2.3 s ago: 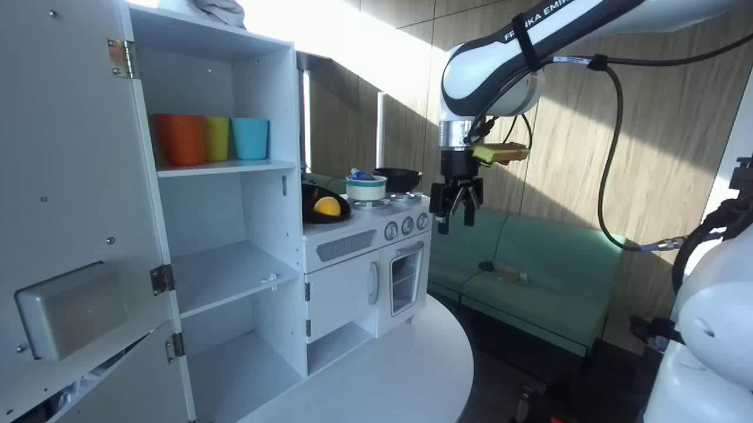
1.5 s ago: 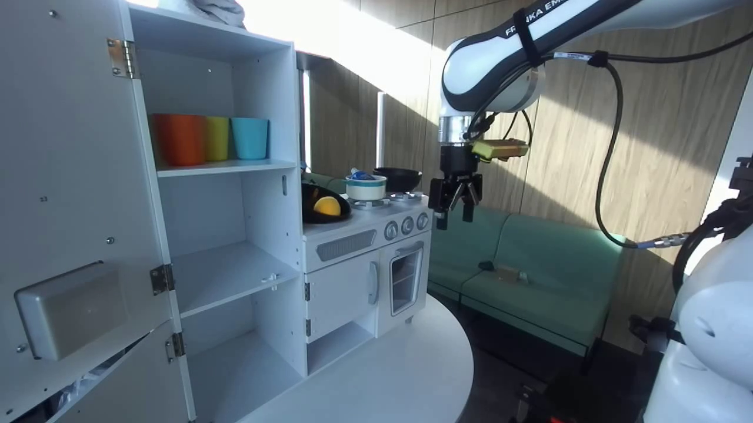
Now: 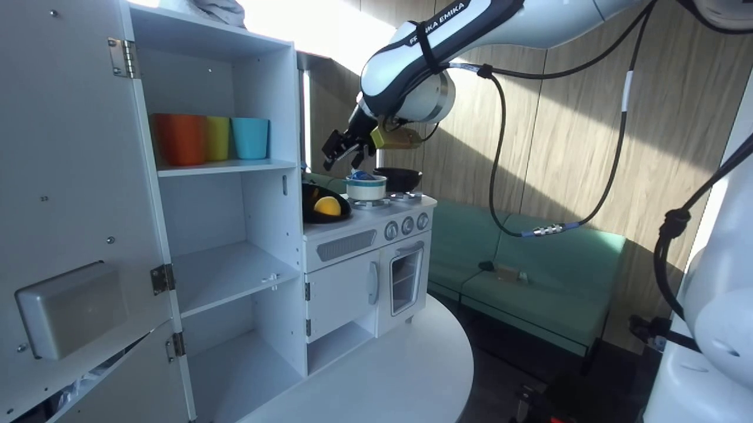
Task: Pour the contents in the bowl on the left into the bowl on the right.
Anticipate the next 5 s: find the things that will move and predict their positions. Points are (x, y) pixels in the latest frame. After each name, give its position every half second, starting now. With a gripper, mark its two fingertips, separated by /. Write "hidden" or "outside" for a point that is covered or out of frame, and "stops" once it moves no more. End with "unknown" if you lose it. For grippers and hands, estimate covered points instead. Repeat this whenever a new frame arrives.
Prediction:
gripper: (353, 166)/(328, 169) (352, 158)/(337, 165) (353, 160)/(339, 167) (344, 170)/(334, 180) (344, 164)/(342, 175) (344, 169)/(345, 180) (329, 173)/(331, 185) (326, 185)/(328, 197) (320, 191)/(322, 201) stops

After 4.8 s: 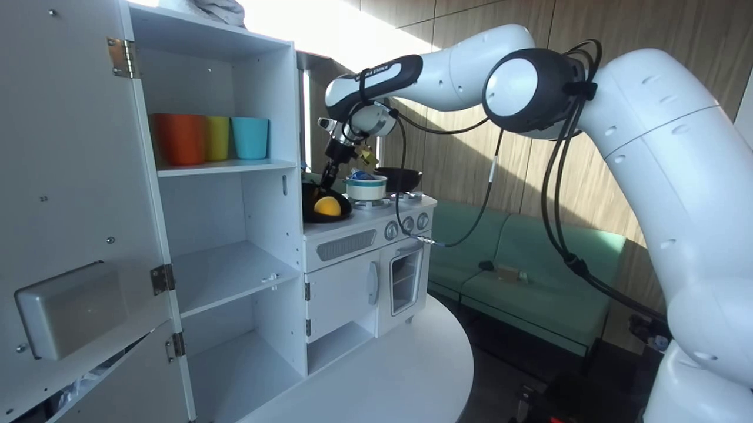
yellow-orange ball: (327, 209) (322, 206) (320, 206) (320, 208) (321, 209) (321, 209) (321, 208) (320, 208) (320, 209) (315, 204) (306, 194)
gripper: (321, 197)/(321, 199) (326, 189)/(326, 190) (331, 184)/(330, 185) (336, 190)/(333, 192) (337, 191)/(329, 196) (335, 196)/(327, 201) (330, 203)/(327, 205) (331, 203)/(329, 204) (333, 199)/(331, 200) (331, 202)/(329, 202) (328, 192)/(326, 191)

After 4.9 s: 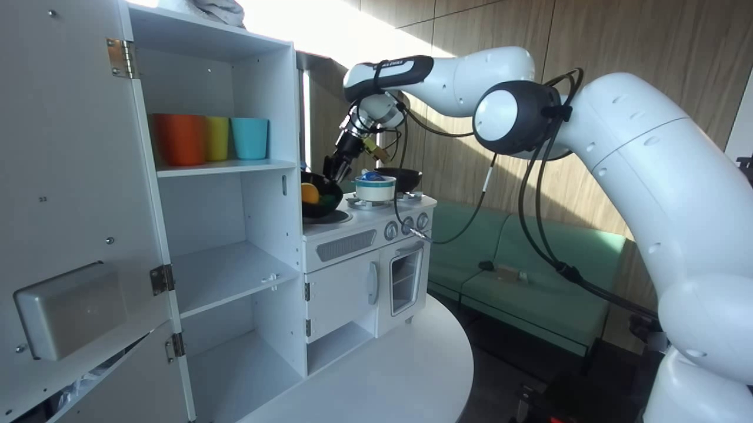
black bowl: (314, 195) (316, 187) (320, 172) (329, 151) (341, 131) (355, 112) (370, 96) (395, 95) (412, 108) (412, 127) (413, 141)
yellow-orange ball: (306, 195) (309, 187) (313, 171) (324, 151) (337, 131) (352, 111) (368, 94) (392, 94) (414, 108) (411, 129) (411, 142)
green block: (327, 200) (329, 192) (334, 178) (345, 158) (357, 139) (371, 121) (387, 106) (409, 104) (424, 118) (425, 136) (425, 149)
gripper: (328, 193)/(326, 192) (330, 186)/(328, 186) (333, 172)/(331, 171) (342, 150)/(340, 150) (360, 133)/(358, 132) (370, 113)/(367, 112) (387, 99)/(385, 98) (413, 96)/(410, 94) (433, 106)/(430, 105) (435, 129)/(432, 128) (437, 143)/(433, 143)

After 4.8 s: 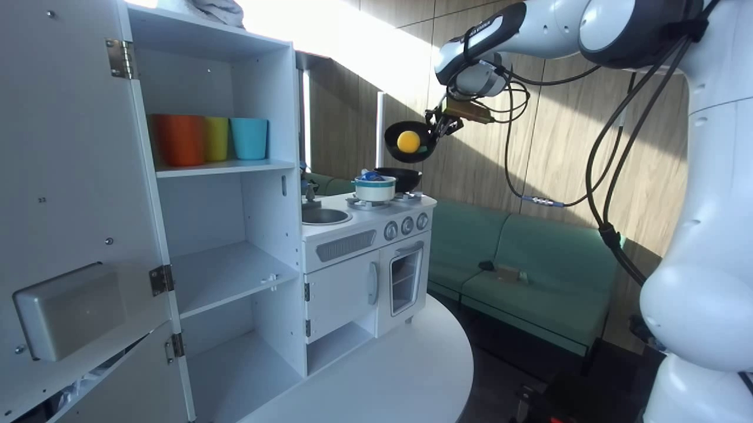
black bowl: (409, 141) (417, 140) (427, 135) (429, 132) (428, 129) (428, 129) (429, 132) (427, 135) (422, 136) (428, 138) (431, 138)
yellow-orange ball: (408, 142) (415, 141) (422, 137) (420, 134) (416, 132) (414, 133) (413, 136) (409, 142) (384, 162) (371, 186) (362, 207)
green block: (422, 149) (429, 148) (437, 144) (436, 141) (433, 138) (432, 137) (432, 139) (426, 141) (414, 148) (419, 150) (422, 150)
gripper: (435, 141)/(431, 140) (444, 140)/(441, 140) (457, 134)/(453, 133) (454, 127)/(450, 127) (454, 124)/(450, 123) (456, 125)/(452, 125) (456, 122)/(452, 122) stops

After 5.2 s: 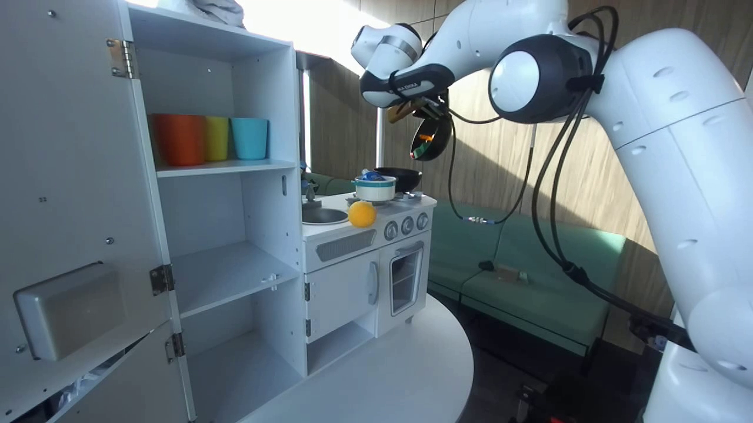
black bowl: (431, 137) (427, 137) (425, 135) (424, 130) (423, 128) (422, 129) (421, 131) (420, 130) (418, 127) (417, 125) (411, 120)
green block: (421, 150) (417, 151) (417, 172) (424, 200) stops
small red disc: hidden hidden hidden (407, 173) (400, 222) (386, 278) (371, 334) (367, 349) stops
small orange toy: (426, 139) (422, 140) (419, 139) (415, 137) (414, 136) (413, 137) (412, 138) (412, 137) (412, 136) (412, 134) (407, 128)
gripper: (452, 116)/(448, 118) (447, 115)/(443, 117) (443, 113)/(440, 115) (440, 107)/(437, 109) (441, 102)/(438, 104) (439, 106)/(436, 108) (437, 106)/(435, 109) (436, 106)/(433, 108) (439, 99)/(436, 101) (432, 100)/(430, 102) (431, 93)/(428, 95)

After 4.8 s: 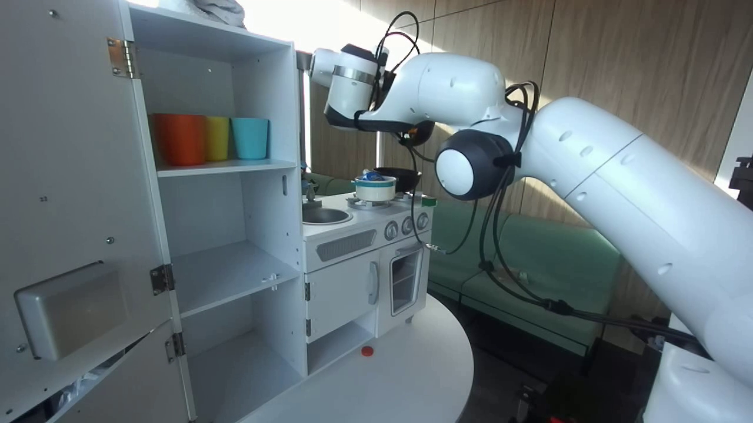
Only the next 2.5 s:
black bowl: (415, 122) (404, 117) (387, 115) (375, 119) (362, 123) (351, 127)
small orange toy: (412, 132) (399, 122) (386, 113) hidden hidden hidden
gripper: (432, 96)/(429, 98) (425, 95)/(422, 96) (411, 97)/(408, 98) (386, 98)/(382, 98) (368, 107)/(364, 107) (378, 112)/(374, 113)

